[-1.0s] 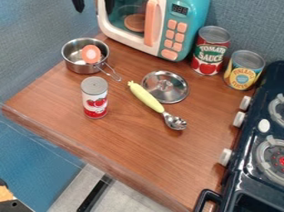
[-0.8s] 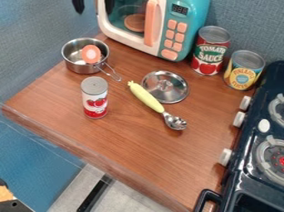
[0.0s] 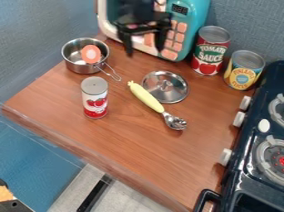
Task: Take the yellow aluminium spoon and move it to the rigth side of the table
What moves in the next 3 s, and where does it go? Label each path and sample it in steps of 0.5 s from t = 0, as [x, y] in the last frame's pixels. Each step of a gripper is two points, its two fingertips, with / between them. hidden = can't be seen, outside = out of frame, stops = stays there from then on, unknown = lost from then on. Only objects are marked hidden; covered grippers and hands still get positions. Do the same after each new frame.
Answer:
yellow-handled spoon: [156, 105] [156, 105] [156, 105] [159, 101] [162, 96] [179, 102] [197, 117]
round metal lid: [165, 87] [165, 87] [165, 87] [169, 90] [172, 94] stops
black robot gripper: [130, 56]/[160, 52] [156, 90]/[183, 83] [146, 111]/[171, 102] [149, 103]/[170, 97] [151, 96]/[168, 91] [170, 101]/[187, 100] [189, 116]/[206, 118]

